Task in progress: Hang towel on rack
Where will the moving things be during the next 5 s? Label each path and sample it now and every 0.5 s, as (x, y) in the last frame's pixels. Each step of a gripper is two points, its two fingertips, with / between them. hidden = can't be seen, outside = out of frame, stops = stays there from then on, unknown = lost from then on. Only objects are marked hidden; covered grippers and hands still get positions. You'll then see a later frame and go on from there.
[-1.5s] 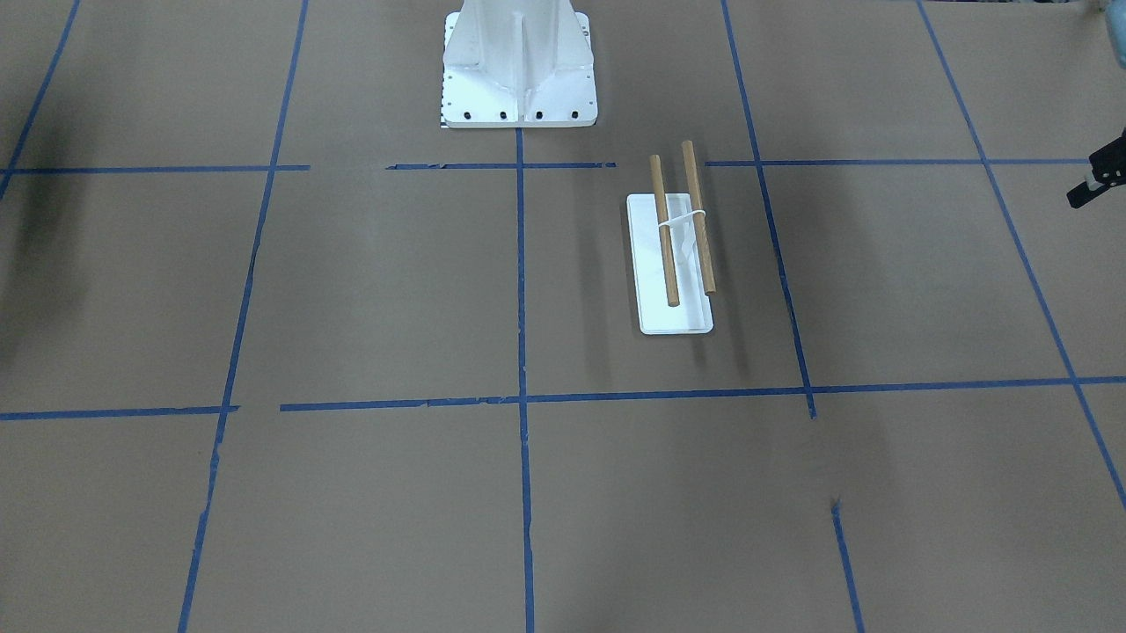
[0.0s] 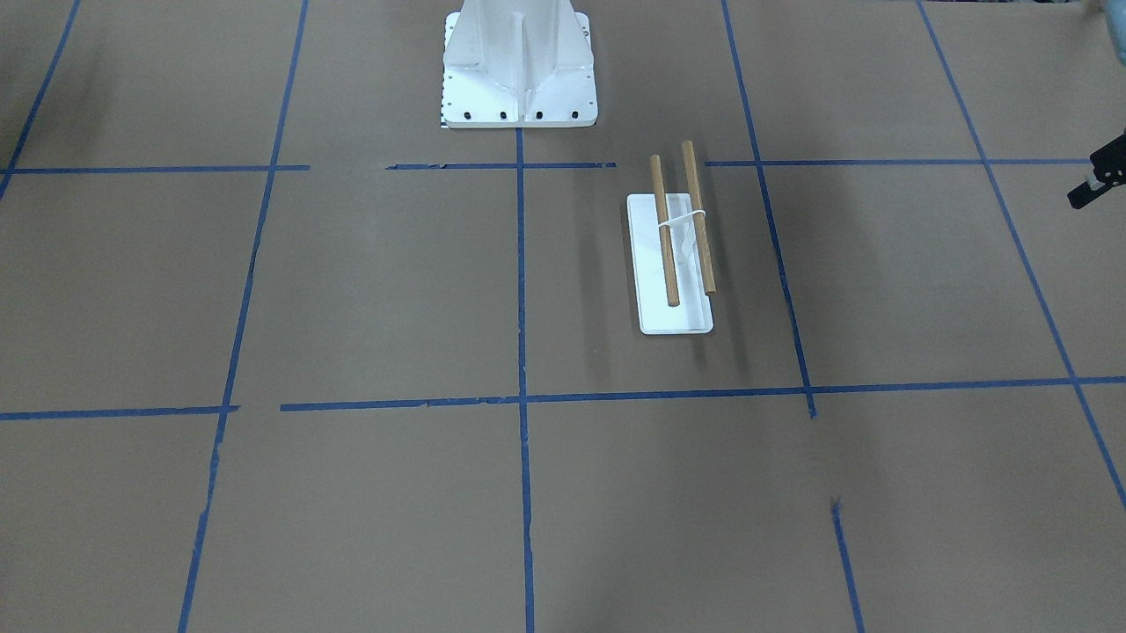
purple towel: hidden hidden hidden hidden hidden (76, 294) (346, 265) (428, 240) (500, 215) (540, 204) (545, 207)
robot's left gripper: outside/(1074, 205) outside/(1074, 205) outside/(1074, 205) outside/(1075, 210) outside/(1083, 234) (1122, 270)/(1059, 243) (940, 269)/(889, 252) (728, 247)/(677, 250) (649, 222)/(595, 240) (602, 193)/(547, 212) (568, 178)/(529, 189)
robot's right gripper: outside outside outside outside outside outside (288, 207)/(286, 207) (470, 144)/(469, 144) (534, 126)/(533, 126) (551, 126)/(549, 127) (553, 128)/(551, 128)

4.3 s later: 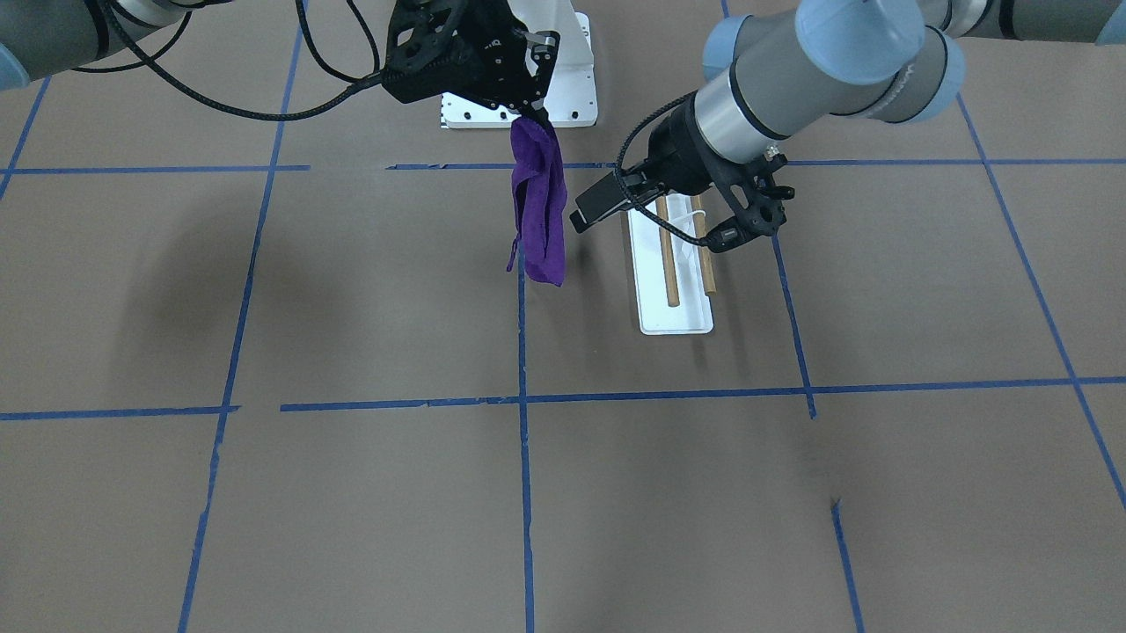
purple towel: (538, 202) (543, 206) (547, 209) (549, 212) (549, 214) (551, 217) (588, 224) (625, 231) (663, 236) (679, 242) (671, 248)
robot's left gripper: (625, 208)/(570, 227) (582, 180)/(530, 196) (555, 179)/(536, 184) (552, 170)/(533, 175) (542, 165)/(538, 166) (545, 166)/(544, 166) (570, 169)/(569, 170) (658, 179)/(657, 179) (749, 215)/(748, 215) (779, 234)/(778, 234) (796, 236)/(778, 241)
robot's right gripper: (546, 125)/(545, 126) (552, 128)/(551, 128) (553, 128)/(551, 128) (554, 127)/(552, 127) (553, 127)/(552, 127) (561, 125)/(537, 132) (533, 85)/(468, 109) (477, 84)/(411, 108) (438, 107)/(372, 124) (403, 126)/(340, 137) (385, 139)/(322, 146)

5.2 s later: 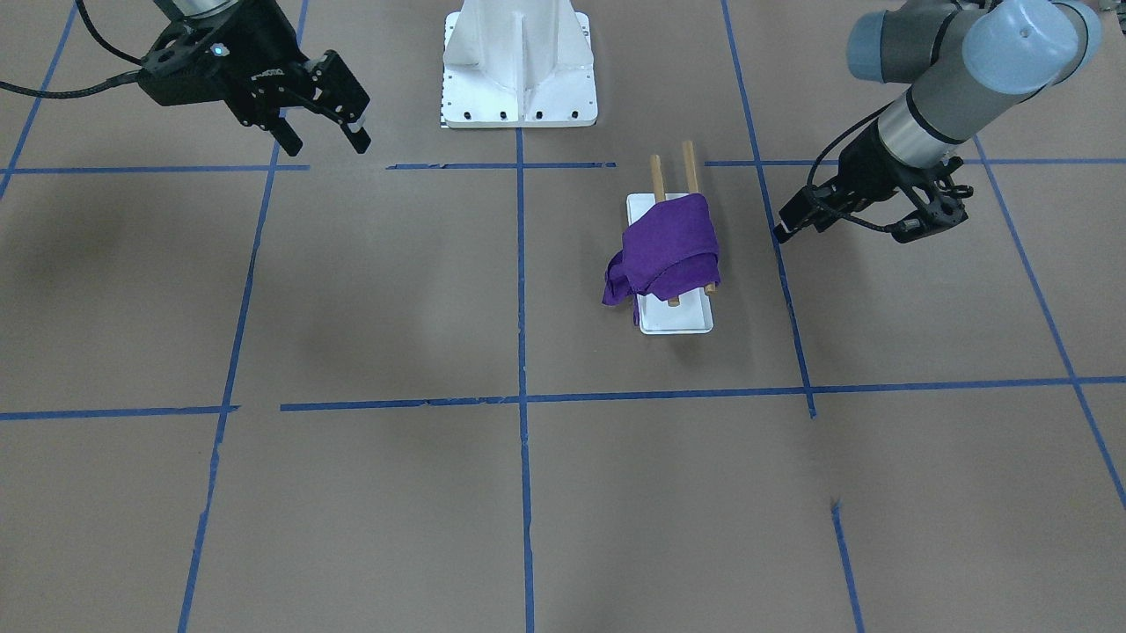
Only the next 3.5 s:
robot's left gripper: (813, 233)/(776, 242) (866, 249)/(812, 255) (1035, 277)/(967, 264) outside outside outside stops
robot's right gripper: (364, 152)/(302, 154) (247, 195)/(180, 191) (60, 218)/outside outside outside outside outside outside

